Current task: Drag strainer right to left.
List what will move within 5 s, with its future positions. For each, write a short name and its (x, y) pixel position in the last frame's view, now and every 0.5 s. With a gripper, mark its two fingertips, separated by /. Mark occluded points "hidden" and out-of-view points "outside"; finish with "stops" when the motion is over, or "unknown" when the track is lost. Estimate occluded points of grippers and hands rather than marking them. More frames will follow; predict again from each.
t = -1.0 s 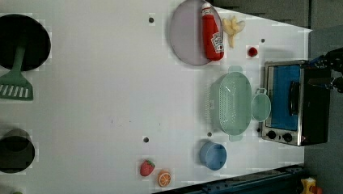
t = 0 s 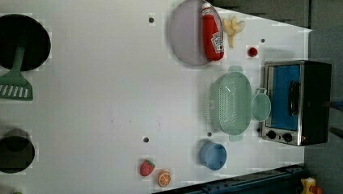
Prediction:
green oval strainer: (232, 103) (232, 103) (232, 103) (232, 103) (230, 102) (214, 105) (200, 108) (191, 106) (177, 104) (159, 103) (140, 105)
black robot gripper: (323, 105)/(329, 132) (275, 99)/(280, 124) (227, 94)/(231, 116) (220, 93)/(221, 114) (219, 90)/(219, 110) (202, 95)/(203, 115) (188, 96)/(188, 116) (176, 94)/(177, 115) (158, 90)/(160, 113) (139, 87)/(139, 113) (118, 93)/(120, 120)

